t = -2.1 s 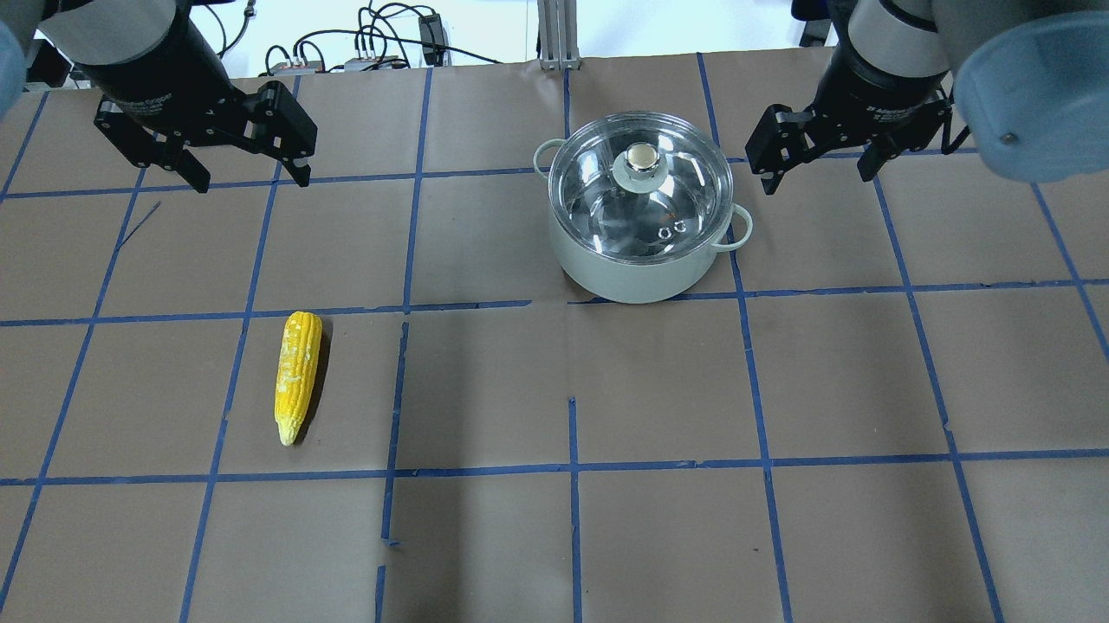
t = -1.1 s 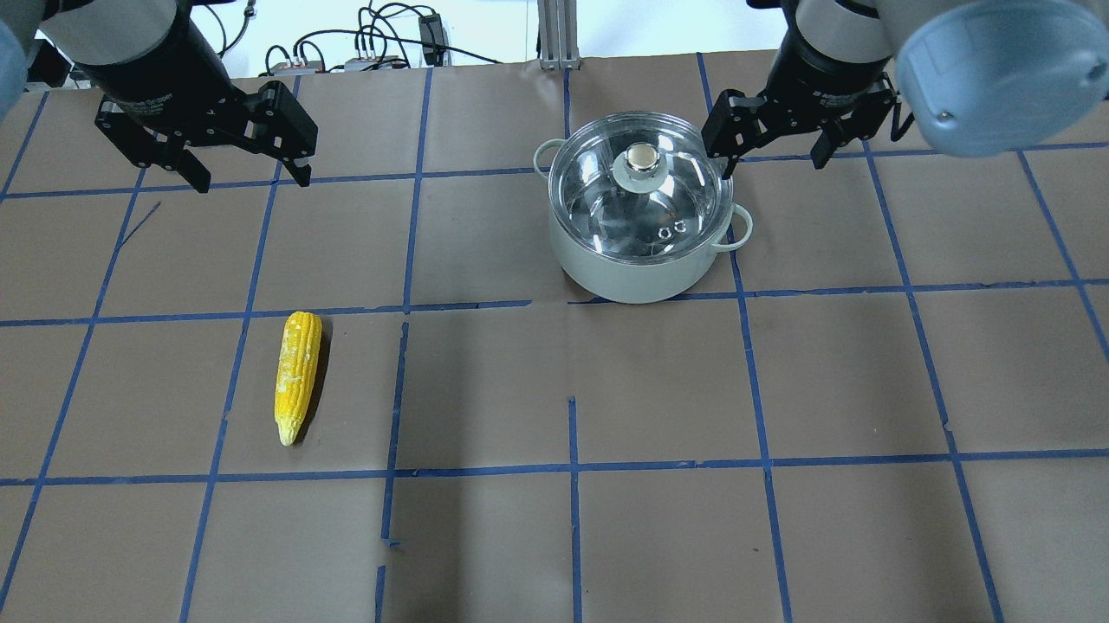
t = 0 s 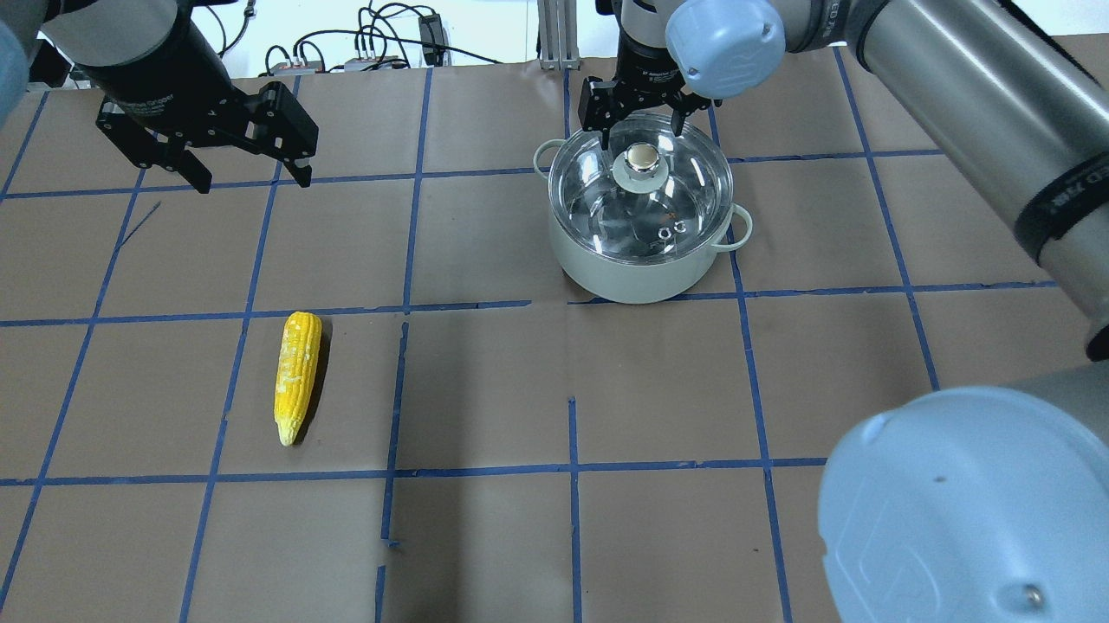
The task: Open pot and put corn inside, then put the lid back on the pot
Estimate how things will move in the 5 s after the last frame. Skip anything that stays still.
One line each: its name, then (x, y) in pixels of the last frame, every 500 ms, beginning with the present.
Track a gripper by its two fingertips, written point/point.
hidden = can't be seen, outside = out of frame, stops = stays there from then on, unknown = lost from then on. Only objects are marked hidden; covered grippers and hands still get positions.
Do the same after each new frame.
glass pot lid: (639, 185) (639, 185) (640, 185) (650, 179) (660, 170) (718, 165) (800, 181) (847, 232) (859, 265) (853, 268) (847, 273)
robot's left gripper: (211, 184)/(304, 178) (211, 185)/(304, 179) (212, 187)/(304, 180) (212, 187)/(304, 180) (212, 186)/(304, 180) (213, 192)/(305, 186) (219, 240)/(302, 239) (231, 298)/(301, 299) (257, 335)/(317, 337) (271, 350)/(323, 351) (286, 354)/(309, 355)
robot's right gripper: (606, 143)/(673, 132) (608, 153)/(669, 143) (616, 161)/(661, 153) (633, 160)/(668, 154) (642, 143)/(679, 137) (679, 137)/(717, 130) (790, 154)/(831, 145) (833, 216)/(877, 207) (838, 238)/(882, 228) (832, 241)/(874, 232) (826, 247)/(867, 238)

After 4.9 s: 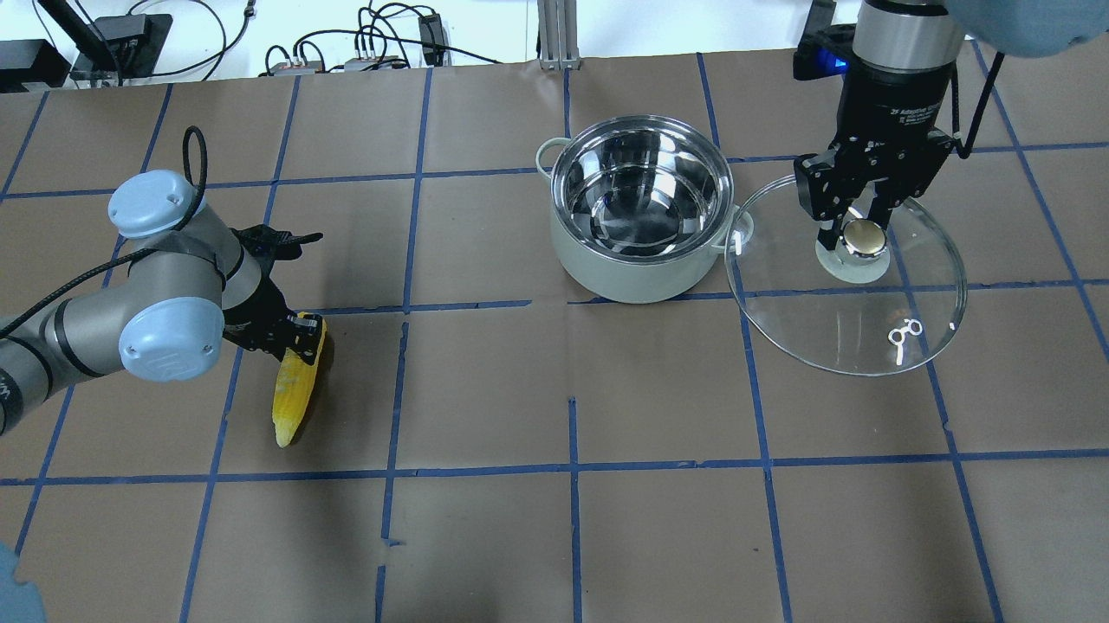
glass pot lid: (847, 273) (844, 273) (842, 268) (843, 268) (847, 270) (846, 268) (830, 253) (804, 235) (726, 202) (673, 186) (660, 188)
yellow corn cob: (298, 379) (307, 351) (365, 273) (484, 211) (577, 187) (613, 188) (618, 197) stops
robot's left gripper: (285, 355)/(312, 356) (296, 327)/(312, 327) (355, 243)/(372, 242) (476, 176)/(494, 174) (574, 152)/(592, 150) (596, 163)/(628, 160) (573, 161)/(639, 157) (500, 120)/(571, 118) (349, 124)/(430, 127) (258, 190)/(347, 193) (229, 187)/(321, 187)
robot's right gripper: (826, 246)/(868, 237) (824, 247)/(865, 238) (822, 243)/(863, 234) (823, 243)/(863, 233) (825, 244)/(866, 235) (835, 248)/(876, 240) (835, 244)/(876, 237) (784, 207)/(824, 198) (700, 175)/(737, 164) (648, 161)/(682, 150) (626, 168)/(659, 156)

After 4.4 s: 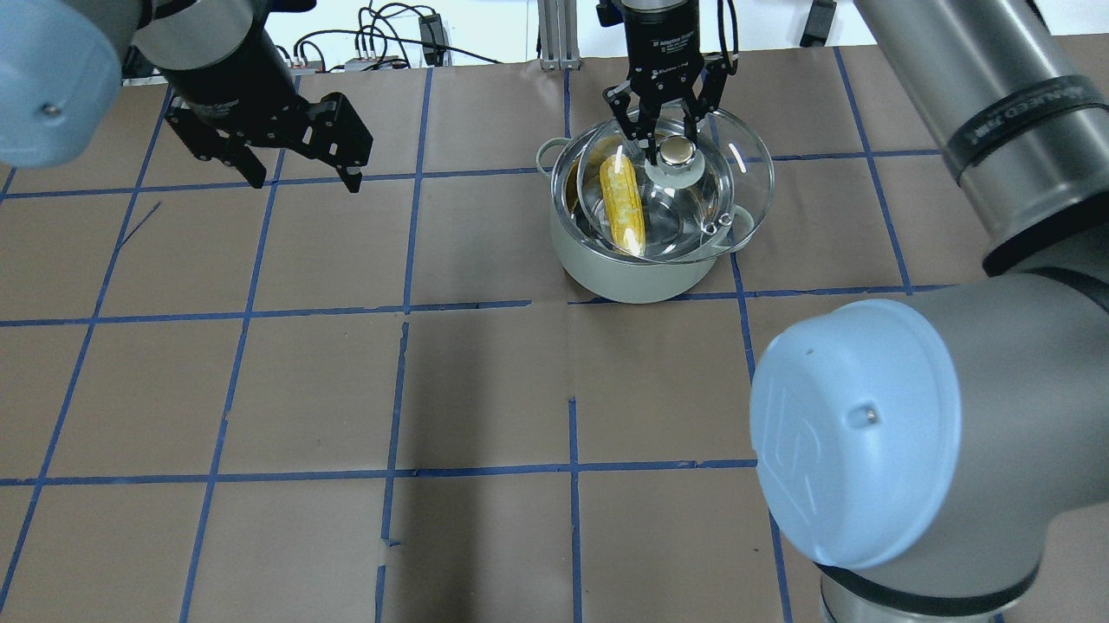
glass pot lid: (676, 185) (663, 188) (651, 190) (642, 192) (643, 191) stops
robot's left gripper: (268, 178)/(356, 182) (237, 190)/(329, 192) (210, 189)/(302, 188) (206, 192)/(299, 189) (209, 194)/(302, 189) stops
robot's right gripper: (656, 161)/(690, 150) (630, 166)/(663, 154) (622, 171)/(654, 160) (622, 172)/(654, 161) (628, 169)/(660, 158) (628, 169)/(660, 158) (626, 170)/(658, 158) (624, 170)/(656, 159) (623, 169)/(654, 157) stops

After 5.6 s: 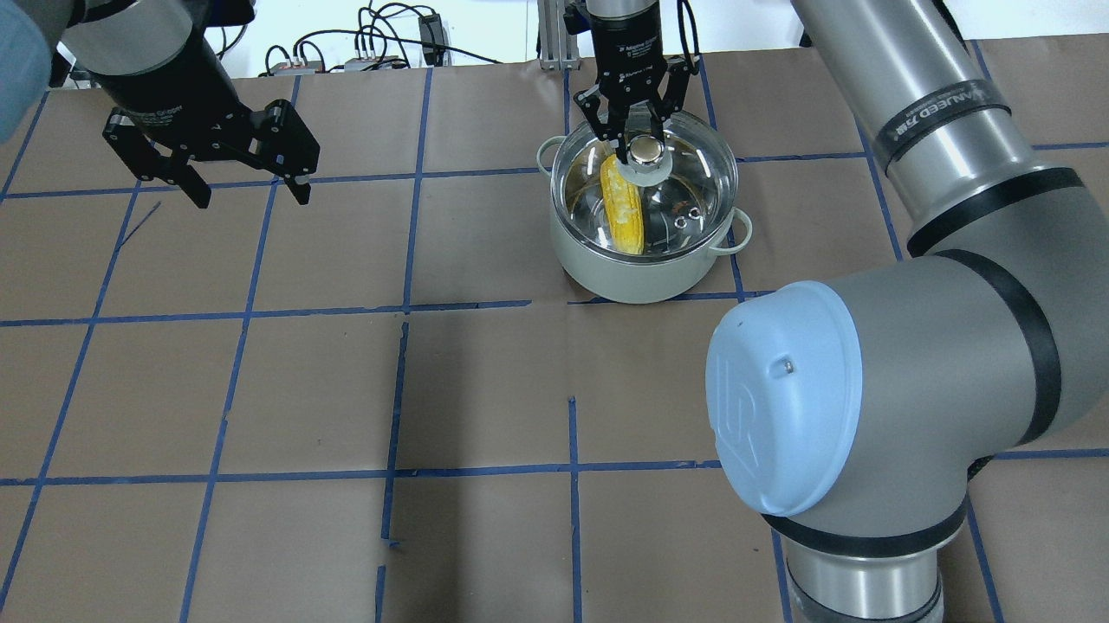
robot's right gripper: (625, 160)/(657, 148) (626, 163)/(658, 151) (625, 165)/(657, 153) (624, 163)/(656, 151) (617, 161)/(657, 147) (610, 160)/(661, 143) (614, 168)/(665, 151) (609, 172)/(660, 157) (609, 170)/(661, 155) (635, 151)/(691, 133) (656, 125)/(714, 108)

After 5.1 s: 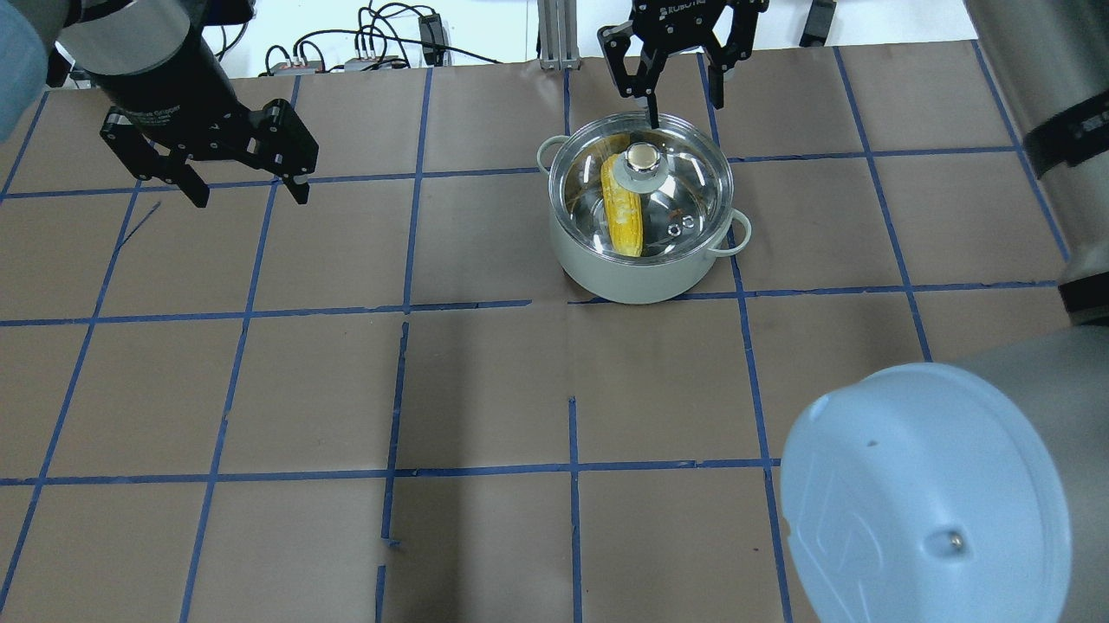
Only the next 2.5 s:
robot's right gripper: (656, 125)/(713, 107) (631, 110)/(693, 92) (633, 120)/(699, 102) (667, 206)/(743, 187) (679, 220)/(767, 200) (687, 225)/(774, 208)

